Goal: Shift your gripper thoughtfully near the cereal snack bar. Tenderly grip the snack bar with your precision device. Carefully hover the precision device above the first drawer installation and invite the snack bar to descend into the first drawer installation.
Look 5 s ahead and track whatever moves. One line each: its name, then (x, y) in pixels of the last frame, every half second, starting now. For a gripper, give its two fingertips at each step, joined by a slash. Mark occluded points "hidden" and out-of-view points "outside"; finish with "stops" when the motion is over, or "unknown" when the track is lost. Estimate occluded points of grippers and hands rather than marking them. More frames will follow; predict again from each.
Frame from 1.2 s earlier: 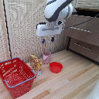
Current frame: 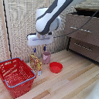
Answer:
yellow patterned cereal snack box: (36, 65) (36, 65) (36, 65) (36, 65) (36, 65) (36, 63) (37, 54) (40, 43) (44, 29) (49, 15) (54, 1)
gripper: (45, 50)/(36, 51) (41, 53)/(33, 55) (41, 58)/(32, 60) (41, 62)/(32, 63) (38, 62)/(34, 63) (37, 61)/(35, 61) (38, 52)/(35, 52) (41, 41)/(39, 41) (44, 29)/(42, 29) (48, 14)/(45, 14) outside

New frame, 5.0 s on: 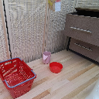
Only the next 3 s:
yellow patterned cereal snack box: (54, 1) hidden hidden hidden (91, 1) (91, 3) (90, 5)
gripper: outside outside outside outside outside outside (92, 1)/(87, 3)

